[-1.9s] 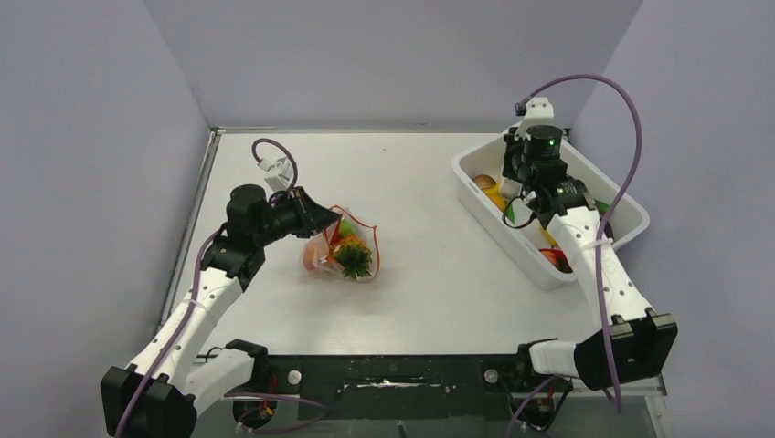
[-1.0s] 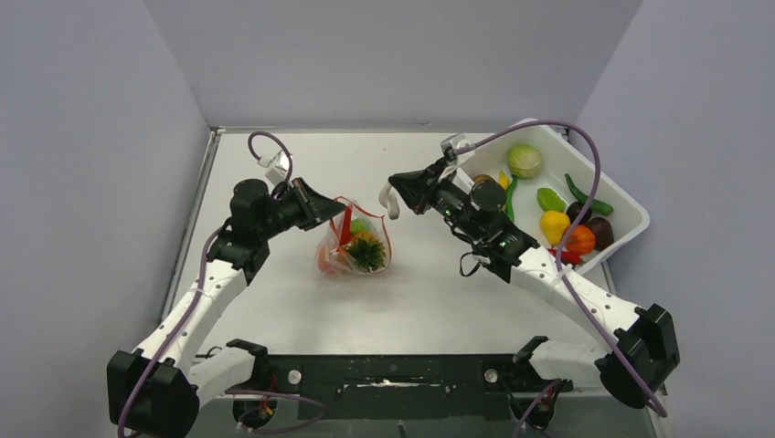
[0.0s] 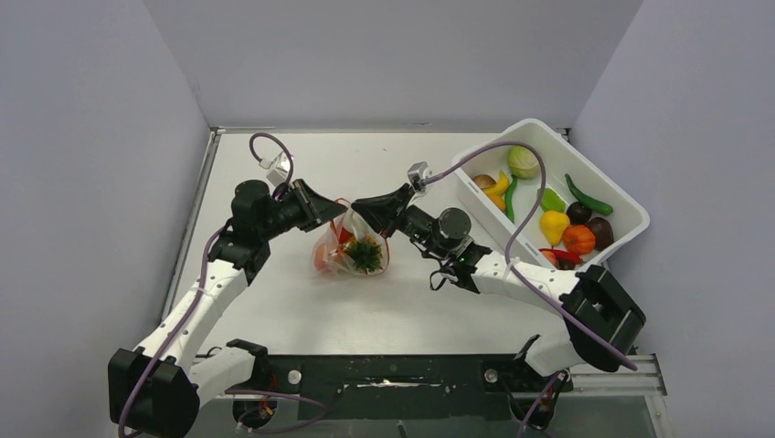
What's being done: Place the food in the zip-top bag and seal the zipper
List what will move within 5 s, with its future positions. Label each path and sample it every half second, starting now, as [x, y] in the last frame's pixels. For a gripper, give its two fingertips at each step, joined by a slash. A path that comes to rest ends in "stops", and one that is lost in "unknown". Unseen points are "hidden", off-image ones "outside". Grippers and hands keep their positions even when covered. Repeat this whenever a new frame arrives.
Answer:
white mushroom: [355, 223] [356, 232] [354, 228] [352, 222] [353, 223] [358, 225] [363, 227] [363, 236] [372, 243] stops
robot's left gripper: [345, 207]/[345, 207] [345, 207]/[345, 207] [346, 208]/[346, 208] [346, 207]/[346, 207] [346, 207]/[346, 207] [345, 207]/[345, 207] [344, 210]/[344, 210] [346, 216]/[346, 216] [357, 230]/[357, 230] stops
robot's right gripper: [355, 203]/[355, 203] [357, 214]/[357, 214] [353, 208]/[353, 208] [350, 199]/[350, 199] [347, 206]/[360, 202] [367, 211]/[385, 203] [448, 166]/[471, 163] [537, 180]/[561, 183] [546, 208]/[571, 223] [556, 201]/[578, 213] [548, 186]/[574, 189]

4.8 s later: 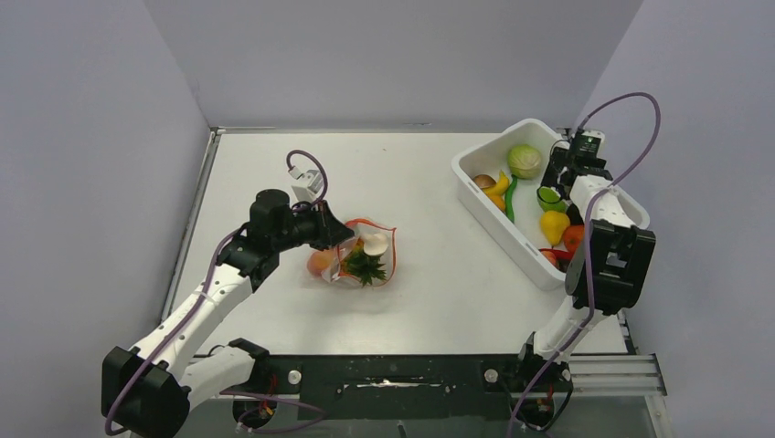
clear zip-top bag with orange zipper: [352, 254] [352, 254] [352, 254] [351, 253] [354, 251] [364, 247] [369, 246] [369, 246] [367, 245] stops
green starfruit: [551, 200] [551, 200] [550, 197] [549, 193] [539, 184] [519, 167] [469, 180] [402, 216] [387, 226] [377, 231] [374, 227]
toy pineapple: [362, 263] [362, 263] [361, 262] [360, 262] [363, 260] [372, 257] [376, 256] [378, 256] [377, 255] stops
orange-pink peach: [320, 263] [320, 263] [319, 262] [319, 261] [324, 262] [336, 265] [342, 263] [343, 259] stops
robot's left gripper: [353, 231]/[353, 231] [353, 233]/[353, 233] [353, 232]/[353, 232] [350, 230]/[350, 230] [350, 226]/[350, 226] [358, 216]/[358, 216] [362, 208]/[362, 208] stops
robot's right gripper: [555, 184]/[578, 190] [545, 195]/[572, 191] [536, 205]/[560, 199] [543, 198]/[558, 194] [548, 177]/[565, 174] [515, 175]/[532, 172] [462, 184]/[477, 176] [397, 229]/[405, 211] [383, 240]/[386, 221] [377, 242]/[380, 223] [373, 239]/[382, 205]

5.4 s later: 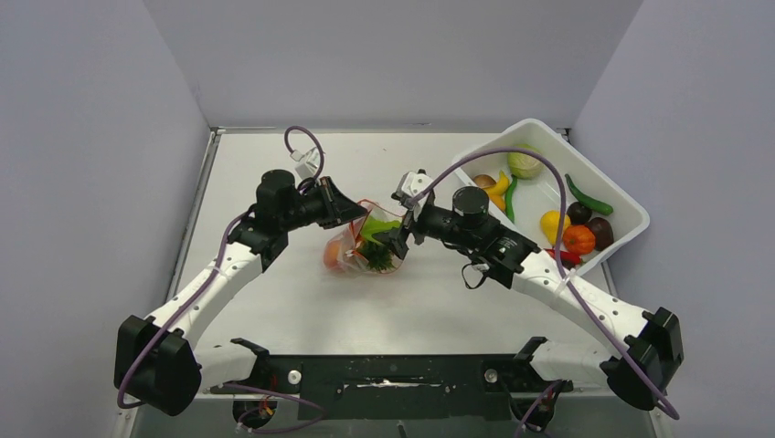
clear zip-top bag with orange zipper: [364, 241] [364, 240] [364, 240] [366, 238] [370, 232] [374, 227] [379, 227] [387, 226] [398, 222] [403, 220] [404, 220]
green starfruit: [380, 229] [381, 229] [381, 230] [378, 227] [367, 220] [361, 217] [366, 227] [375, 229] [388, 222] [395, 218] [395, 218]
toy pineapple: [375, 250] [375, 250] [374, 250] [375, 248] [377, 242] [379, 237] [381, 235] [388, 231] [400, 223] [407, 219] [406, 219]
orange-pink peach: [335, 255] [336, 255] [337, 254] [340, 255] [350, 260] [365, 261] [389, 257] [400, 254] [396, 251] stops
robot's left gripper: [366, 210]/[366, 210] [366, 209]/[366, 209] [365, 208]/[365, 208] [365, 208]/[365, 208] [357, 201]/[357, 201] [366, 222]/[371, 224] [348, 208]/[358, 225] [344, 219]/[354, 231] [349, 233]/[358, 241] [343, 213]/[352, 219] [357, 199]/[367, 207]
robot's right gripper: [374, 233]/[391, 197] [406, 214]/[434, 205] [409, 233]/[418, 233] [403, 242]/[403, 242] [401, 196]/[401, 196] [377, 200]/[377, 200] [384, 197]/[384, 197] [402, 200]/[402, 200] [417, 185]/[417, 185] stops

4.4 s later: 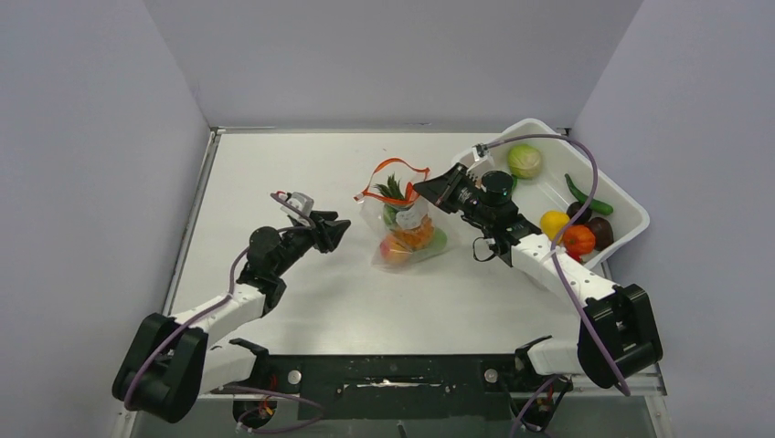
clear zip-top bag with orange zipper: [403, 220] [404, 220] [404, 220] [399, 225] [392, 231] [390, 236] [389, 244] [379, 247] [372, 249] [378, 249] [387, 250]
green starfruit: [395, 218] [395, 218] [395, 218] [386, 225] [377, 233] [376, 238] [373, 241] [365, 237] [360, 232] [365, 233] [372, 236]
toy pineapple: [407, 219] [406, 219] [406, 219] [401, 224] [396, 230] [394, 238] [393, 246] [385, 251] [380, 255] [385, 254] [393, 255]
orange-pink peach: [394, 249] [393, 250] [392, 250] [384, 255] [374, 260] [371, 264] [369, 267] [356, 264] [343, 261] [349, 262] [359, 265]
robot's left gripper: [339, 214]/[349, 220] [355, 198]/[365, 207] [365, 199]/[371, 204] [369, 198]/[369, 198] [374, 219]/[374, 219] [371, 229]/[371, 229] [370, 231]/[370, 231] [365, 228]/[365, 228] [349, 217]/[349, 217] [344, 212]/[346, 219] [364, 215]/[367, 229]
robot's right gripper: [416, 187]/[416, 187] [414, 187]/[414, 187] [413, 187]/[413, 187] [423, 189]/[433, 190] [427, 193]/[436, 178] [380, 227]/[380, 211] [365, 228]/[364, 216] [361, 222]/[361, 222] [375, 214]/[375, 212] [388, 217]/[388, 216] [384, 222]/[384, 220]

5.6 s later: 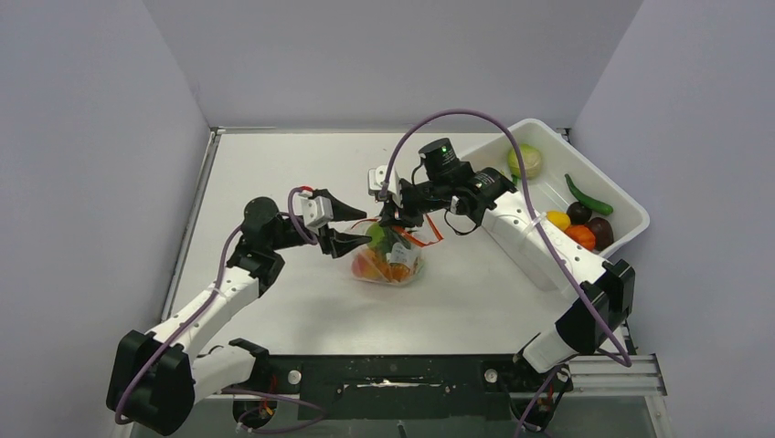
clear zip-top bag with orange zipper: [391, 249] [390, 249] [382, 248] [378, 252] [374, 255] [369, 253] [365, 249] [367, 242] [369, 237] [370, 244] [371, 253]
green starfruit: [377, 236] [375, 237] [370, 236] [367, 240] [364, 243] [363, 241] [361, 237] [361, 228] [361, 221] [363, 229] [364, 237]
toy pineapple: [397, 254] [395, 254] [387, 255] [379, 257] [373, 259] [368, 259] [363, 256] [366, 248] [368, 241] [368, 250] [367, 259]
orange-pink peach: [364, 264] [362, 264] [352, 259] [348, 255] [345, 252] [340, 251] [335, 249] [337, 241] [339, 233] [340, 240] [341, 248]
small green fruit: hidden hidden [395, 273] [388, 278] [381, 281] [376, 279] [371, 274] [378, 267] [384, 263] [383, 271] [383, 278]
robot's left gripper: [367, 217]/[371, 235] [366, 220]/[366, 220] [366, 219]/[366, 219] [367, 220]/[367, 220] [366, 219]/[366, 219] [366, 218]/[366, 218] [363, 213]/[363, 213] [358, 206]/[358, 206] [359, 197]/[359, 197] [363, 211]/[363, 211] [366, 213]/[366, 213]
robot's right gripper: [379, 221]/[379, 220] [379, 224]/[380, 211] [417, 195]/[421, 192] [377, 241]/[381, 239] [401, 227]/[410, 222] [386, 243]/[396, 240] [374, 244]/[374, 244] [370, 239]/[372, 238] [392, 215]/[404, 205] [385, 234]/[392, 232] [386, 232]/[403, 218]

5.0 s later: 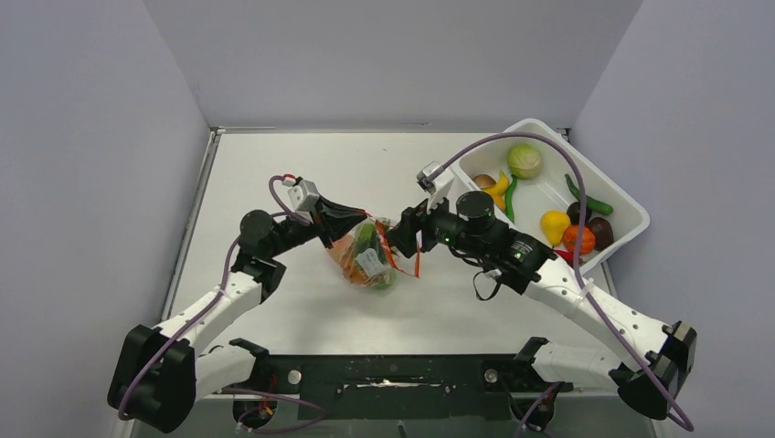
clear zip-top bag with orange zipper: [371, 253] [376, 253] [381, 254] [379, 256] [378, 259] [376, 260] [374, 259] [371, 258] [371, 254] [375, 243] [380, 232]
toy pineapple: [367, 259] [375, 261] [383, 262] [382, 265] [382, 267] [381, 266] [381, 264] [380, 263] [381, 258] [383, 250] [385, 241]
orange-pink peach: [341, 248] [347, 253] [352, 257] [350, 260] [347, 263] [346, 266] [344, 270] [343, 274] [343, 273] [346, 264] [348, 256]
small green fruit: [383, 278] [393, 274] [404, 270] [402, 274] [399, 276] [397, 277] [395, 278] [393, 278] [393, 275] [398, 267] [403, 259]
robot's left gripper: [366, 213]/[366, 213] [369, 218]/[369, 218] [349, 218]/[349, 218] [331, 204]/[333, 209] [372, 215]/[374, 235] [370, 229]/[370, 229] [367, 230]/[367, 230] [362, 228]/[362, 228] [359, 210]/[359, 210] [379, 210]/[379, 210] [366, 184]/[366, 184]
robot's right gripper: [386, 232]/[403, 218] [374, 228]/[379, 212] [375, 224]/[376, 222] [403, 238]/[403, 237] [387, 230]/[388, 229] [391, 235]/[403, 208] [412, 256]/[421, 231] [427, 260]/[434, 234] [432, 202]/[432, 202] [445, 189]/[445, 189] [443, 182]/[443, 182]

